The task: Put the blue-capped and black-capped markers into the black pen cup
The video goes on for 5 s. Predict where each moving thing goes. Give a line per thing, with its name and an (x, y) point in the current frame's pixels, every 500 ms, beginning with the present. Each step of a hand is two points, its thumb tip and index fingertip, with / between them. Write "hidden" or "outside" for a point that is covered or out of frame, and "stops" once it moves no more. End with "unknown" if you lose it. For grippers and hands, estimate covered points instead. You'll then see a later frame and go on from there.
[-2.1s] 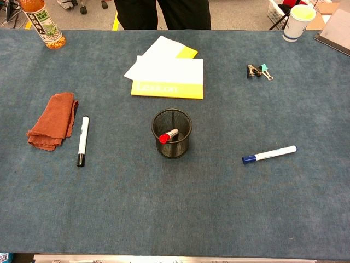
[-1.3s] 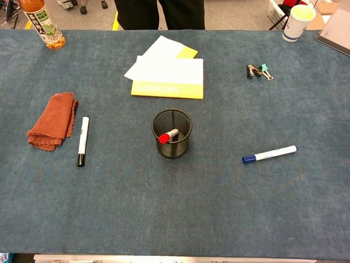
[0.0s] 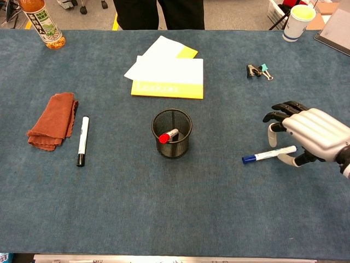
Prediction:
blue-capped marker: (270, 155) (270, 155) (270, 155) (269, 154) (254, 133) (225, 103) (175, 99) (157, 114) (166, 134) stops
left robot hand: outside outside outside outside outside outside outside outside outside (0, 123)/(21, 102) (40, 142)/(62, 130)
right robot hand: (279, 156)/(273, 146) (266, 159)/(260, 150) (262, 161)/(256, 152) (260, 161)/(255, 154) (246, 138)/(242, 130) (218, 106)/(215, 95) (171, 100)/(168, 88) (153, 108)/(146, 89) (180, 88)/(163, 42) (262, 49)/(250, 2) (298, 50)/(293, 8)

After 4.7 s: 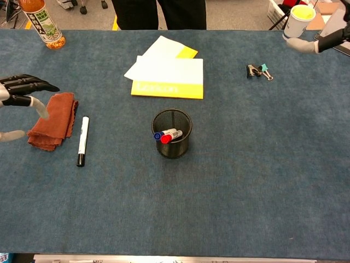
black-capped marker: (83, 141) (83, 141) (83, 141) (83, 141) (83, 141) (83, 141) (82, 141) (78, 143) (78, 142) (88, 133) (113, 115)
left robot hand: (24, 133)/(47, 118) (51, 148)/(72, 138) (72, 158)/(92, 152) (76, 158)/(94, 152) (73, 156)/(90, 150) (72, 156)/(89, 150) (73, 158)/(86, 152) (75, 160)/(83, 156) (76, 158)/(84, 152) (85, 141)/(93, 134) (111, 116)/(118, 107)
right robot hand: (288, 42)/(284, 0) (305, 56)/(298, 14) (317, 65)/(307, 22) (319, 62)/(310, 20) (320, 57)/(313, 16) (325, 54)/(317, 12) (329, 51)/(322, 9) (334, 49)/(328, 6) (337, 47)/(332, 3) (336, 48)/(331, 5) (334, 51)/(328, 10)

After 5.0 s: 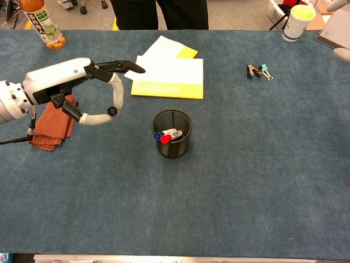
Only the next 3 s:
black-capped marker: (113, 115) (142, 101) (160, 106) (176, 113) (180, 129) stops
left robot hand: (111, 116)/(118, 107) (141, 100)/(147, 91) (161, 104)/(166, 94) (170, 106)/(178, 90) (127, 102)/(146, 63) (57, 90)/(71, 55) outside
right robot hand: (334, 51)/(328, 10) (332, 53)/(325, 12) (337, 51)/(331, 10) (341, 50)/(336, 8) outside outside outside

